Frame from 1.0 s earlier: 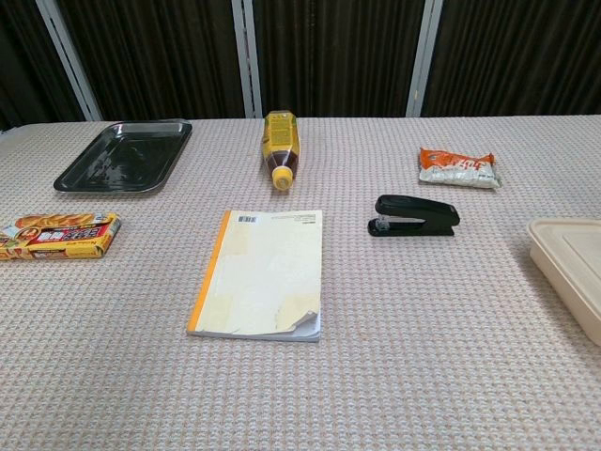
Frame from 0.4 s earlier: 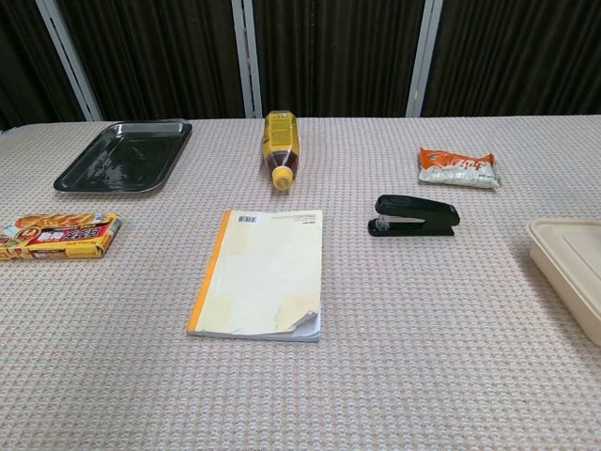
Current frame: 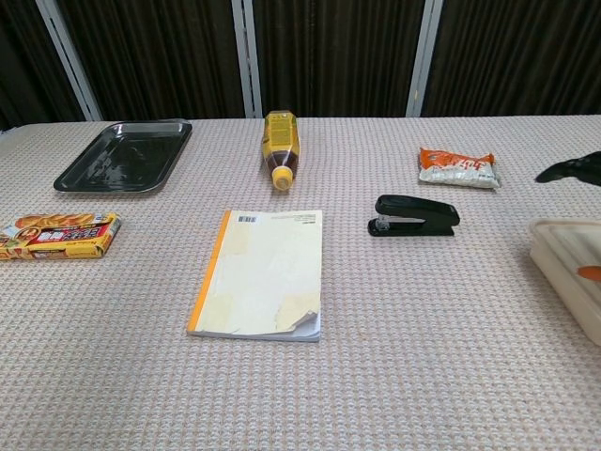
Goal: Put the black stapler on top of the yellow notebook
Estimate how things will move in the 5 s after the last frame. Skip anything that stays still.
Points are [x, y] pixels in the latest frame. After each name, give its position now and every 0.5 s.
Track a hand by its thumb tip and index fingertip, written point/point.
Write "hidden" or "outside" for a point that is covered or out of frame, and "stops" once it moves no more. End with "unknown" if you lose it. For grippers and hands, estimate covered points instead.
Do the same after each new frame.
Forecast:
black stapler: [414, 216] [414, 216] [414, 216] [414, 216] [414, 221] [400, 222] [333, 257] [291, 271] [266, 286] [257, 288] [255, 284]
yellow notebook: [263, 274] [263, 274] [263, 274] [263, 274] [263, 274] [263, 274] [263, 274] [261, 275] [258, 275] [252, 276] [250, 279]
five-fingered robot hand: [579, 272]/[537, 179] [480, 238]/[449, 172] [440, 237]/[412, 182] [415, 240]/[399, 198] [401, 233]/[396, 206] [387, 235]/[380, 206] [318, 272]/[312, 240] [276, 286]/[268, 255] [252, 301]/[244, 270] [244, 304]/[235, 272] [245, 298]/[207, 228]

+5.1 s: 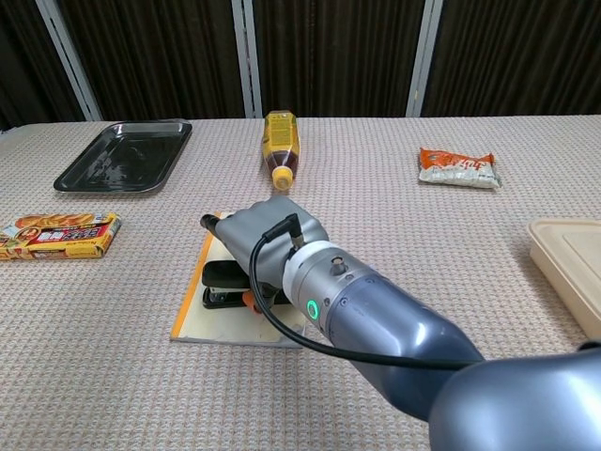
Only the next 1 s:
five-fingered robot hand: [245, 297]/[203, 221] [330, 237]/[281, 148] outside

